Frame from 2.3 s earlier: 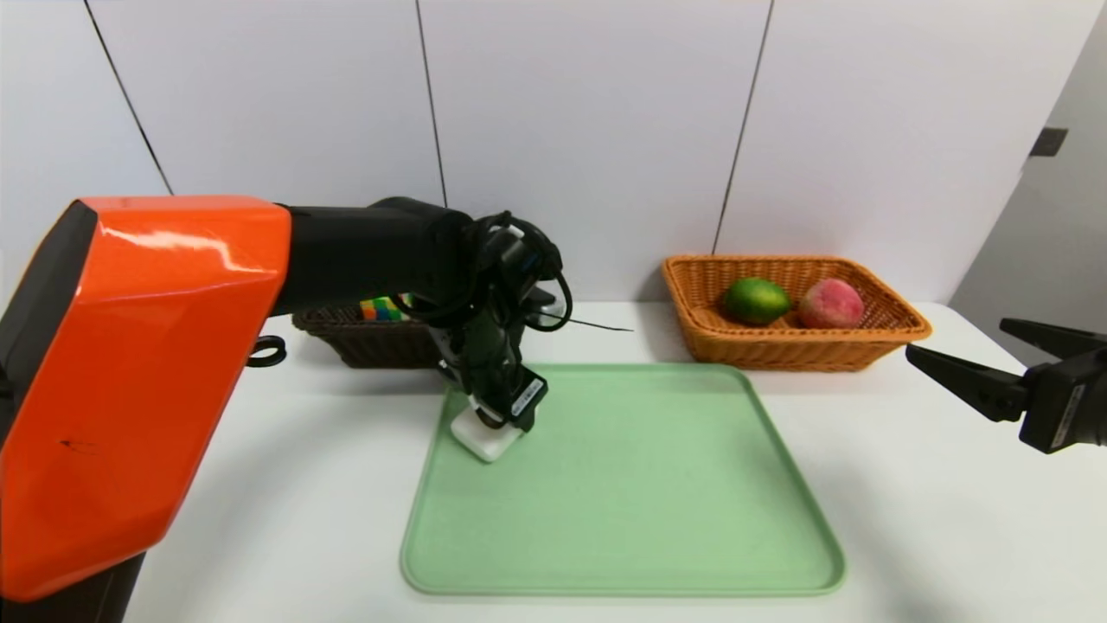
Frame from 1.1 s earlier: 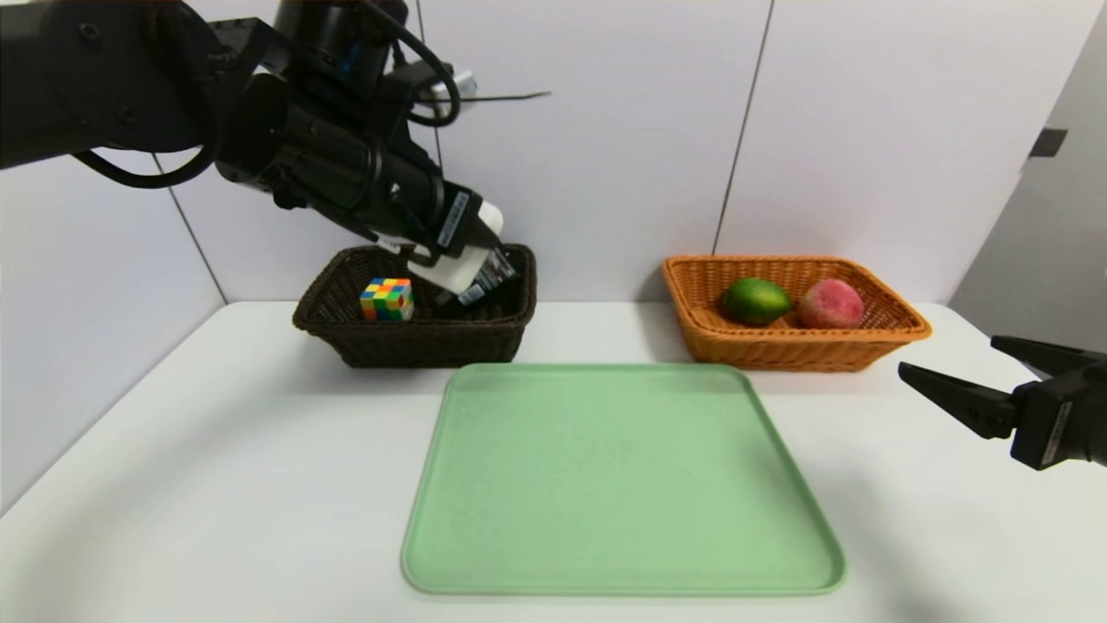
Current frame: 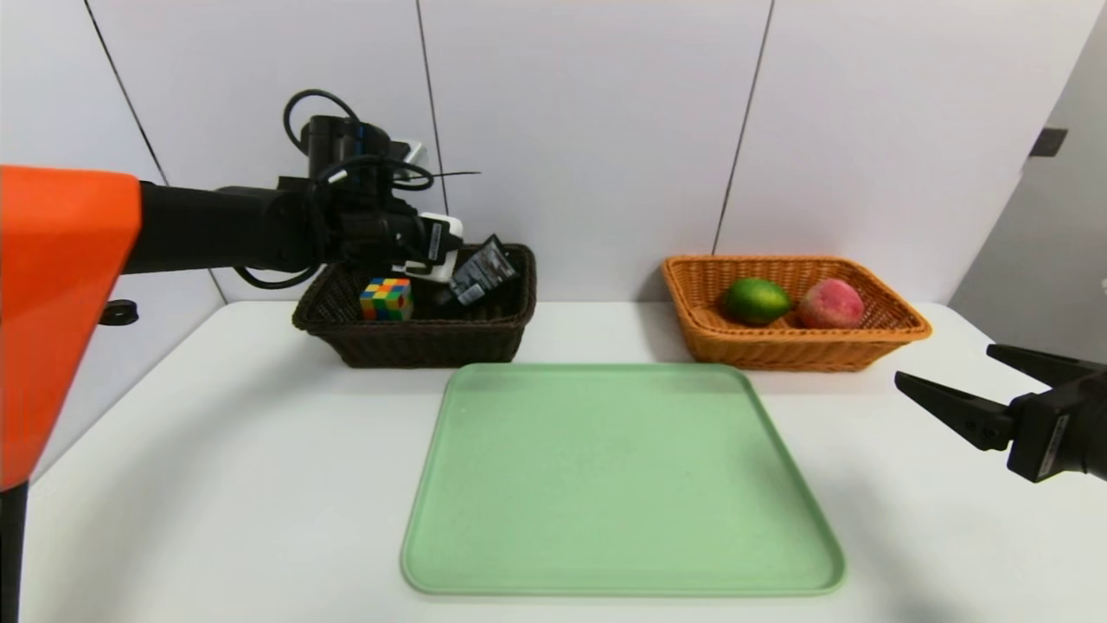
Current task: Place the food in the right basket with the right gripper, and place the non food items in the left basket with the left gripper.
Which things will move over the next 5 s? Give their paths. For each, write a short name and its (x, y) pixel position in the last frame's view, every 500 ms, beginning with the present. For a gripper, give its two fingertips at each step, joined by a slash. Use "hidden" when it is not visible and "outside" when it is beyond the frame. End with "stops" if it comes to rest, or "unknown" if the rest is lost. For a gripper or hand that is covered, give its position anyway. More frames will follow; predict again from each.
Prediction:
white soap bar: (432, 247) (431, 279) (431, 286) (424, 317) stops
robot's left gripper: (420, 234)/(454, 240) (422, 266)/(454, 273) (423, 272)/(455, 280) (417, 258)/(465, 269) (404, 237)/(459, 249) (354, 194)/(423, 208) (292, 177)/(377, 186) (204, 177)/(308, 181) (70, 254)/(196, 255) outside/(104, 401) outside/(76, 530)
robot's right gripper: (904, 367)/(990, 342) (904, 371)/(991, 347) (905, 371)/(991, 346) (905, 370)/(992, 345) (909, 361)/(996, 337) (932, 295)/(1031, 275) (960, 254)/(1072, 232) (1007, 268)/outside (1051, 368)/outside (1090, 434)/outside outside

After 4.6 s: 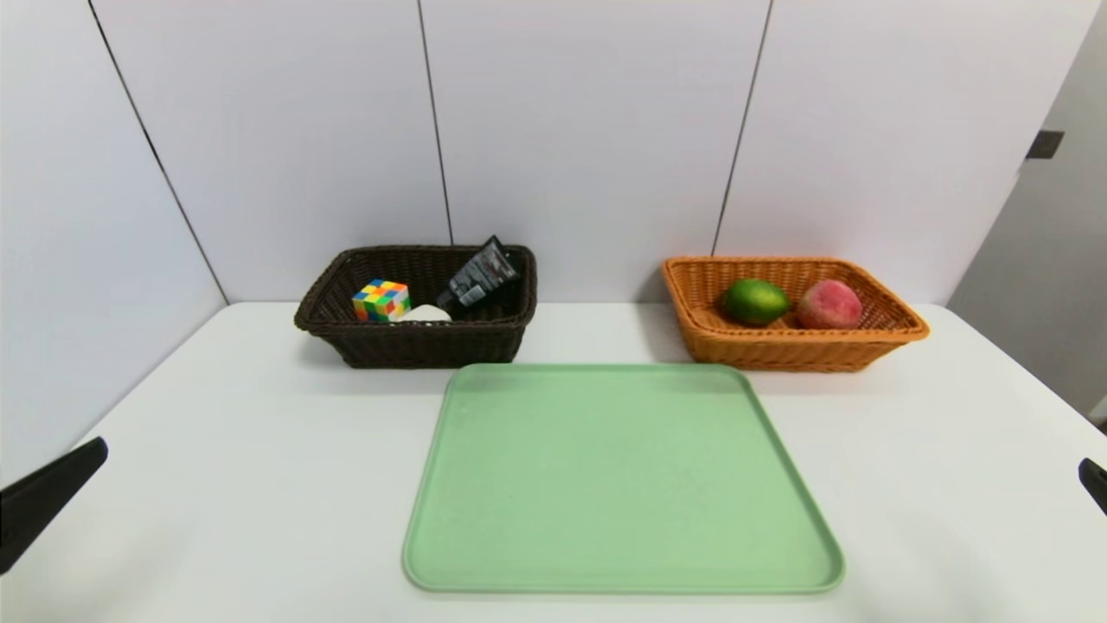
robot's left gripper: outside/(95, 439) outside/(67, 540) outside/(19, 575) outside outside outside outside outside outside outside outside
robot's right gripper: (1093, 453)/outside outside outside outside outside outside outside outside outside outside outside

